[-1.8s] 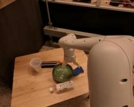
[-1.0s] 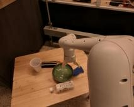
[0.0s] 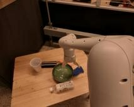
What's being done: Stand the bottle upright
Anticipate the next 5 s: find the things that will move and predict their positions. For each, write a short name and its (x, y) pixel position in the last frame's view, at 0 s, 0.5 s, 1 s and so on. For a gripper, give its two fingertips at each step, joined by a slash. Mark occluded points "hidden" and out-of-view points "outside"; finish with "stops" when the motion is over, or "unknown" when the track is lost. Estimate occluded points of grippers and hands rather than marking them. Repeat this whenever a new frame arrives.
robot's right gripper: (64, 67)/(78, 66) (64, 67)/(78, 66) (60, 67)/(75, 64) (50, 72)/(64, 65) (47, 80)/(60, 70) (46, 80)/(59, 69) (43, 84)/(50, 70) (41, 86)/(46, 70) (41, 89)/(42, 72) (45, 93)/(46, 77) (47, 94)/(48, 78)

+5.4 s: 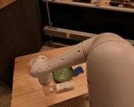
robot's right gripper: (47, 94)/(48, 78) (44, 93)/(46, 78) (46, 96)/(46, 80) (48, 98)/(48, 82) (50, 99)/(50, 83) (50, 99)/(50, 83) (50, 99)/(51, 83) (49, 98)/(50, 82) (49, 97)/(50, 82) (50, 97)/(50, 82) (50, 98)/(51, 83)

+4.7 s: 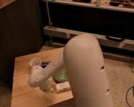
clear plastic bottle with white label: (63, 87) (63, 87) (63, 88) (63, 88) (63, 86) (61, 84) (58, 83) (55, 83) (54, 83) (54, 82) (53, 81)
robot's right gripper: (50, 98)/(51, 82) (51, 98)/(51, 83) (51, 95)/(51, 88) (51, 93)/(51, 89) (49, 90)/(50, 86) (47, 87)/(48, 82) (42, 83)/(43, 78) (39, 82)/(41, 77) (38, 80)/(40, 76) (39, 78)/(41, 73) (38, 75)/(40, 71)

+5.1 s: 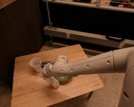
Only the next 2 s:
clear plastic bottle with white label: (52, 81) (50, 79) (49, 78) (47, 78) (46, 77)
robot's right gripper: (38, 75)/(40, 70) (38, 73)/(40, 69) (38, 72)/(40, 67) (38, 72)/(40, 67) (37, 75)/(41, 65)

